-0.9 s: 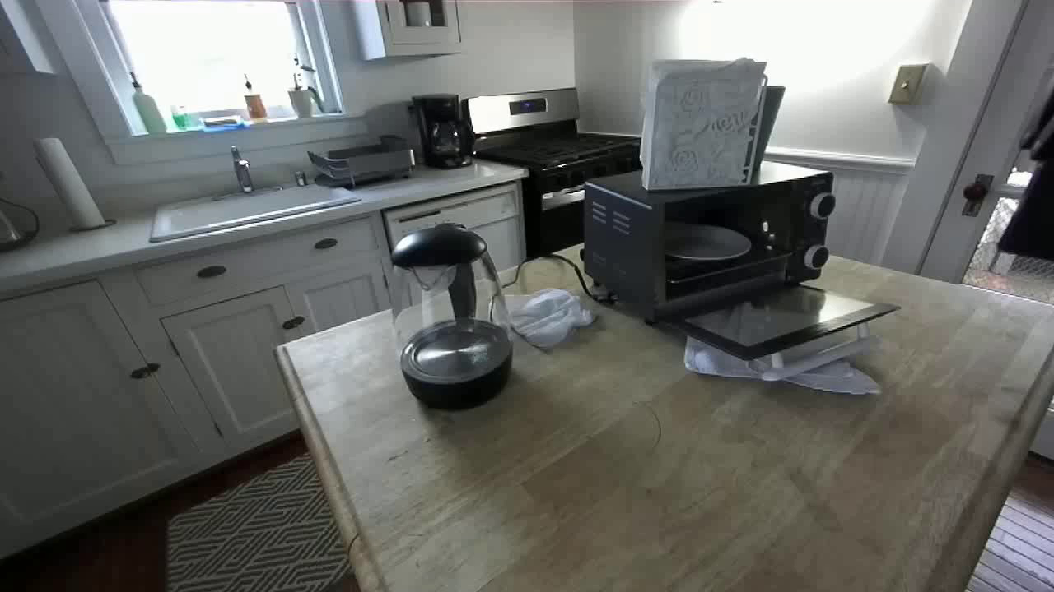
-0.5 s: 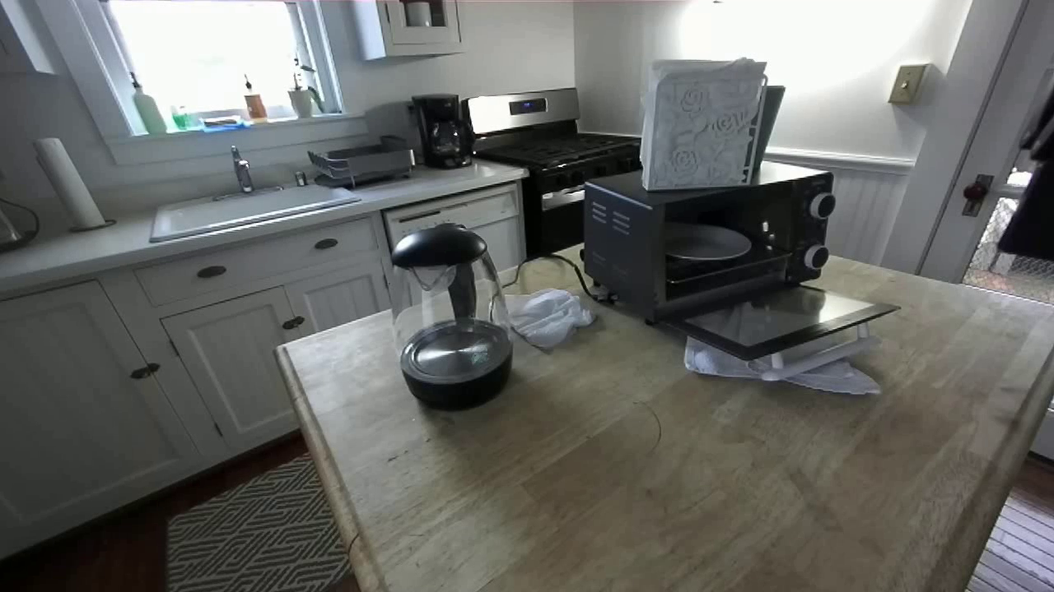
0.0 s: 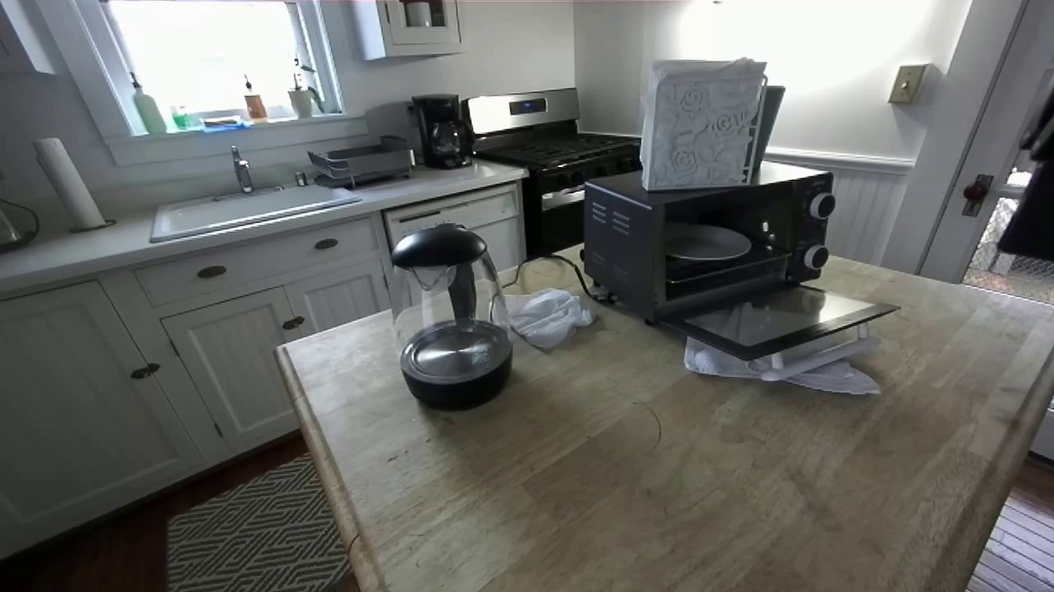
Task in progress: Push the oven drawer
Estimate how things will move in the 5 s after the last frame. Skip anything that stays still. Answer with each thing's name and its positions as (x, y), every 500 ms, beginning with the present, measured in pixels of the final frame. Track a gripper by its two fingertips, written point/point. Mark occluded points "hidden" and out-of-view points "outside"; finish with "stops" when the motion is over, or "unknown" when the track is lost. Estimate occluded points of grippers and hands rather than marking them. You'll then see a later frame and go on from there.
gripper: (1031, 254)/outside (979, 246)/(960, 239) (1000, 208)/(940, 203) (994, 197)/(928, 203) (983, 199)/(918, 205) (921, 215)/(864, 221) (849, 241)/(803, 246) (790, 266)/(771, 268) (762, 270)/(762, 270) (753, 266)/(752, 266) (748, 270)/(747, 270)

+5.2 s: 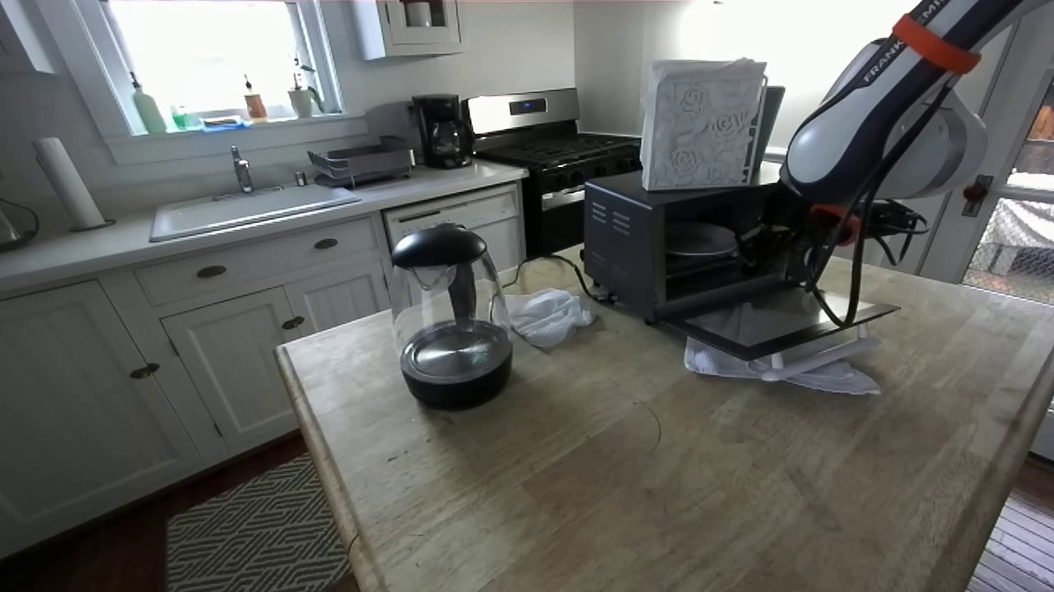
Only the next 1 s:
gripper: (746, 273)/(745, 273) (749, 282)/(749, 282) (783, 268)/(779, 268)

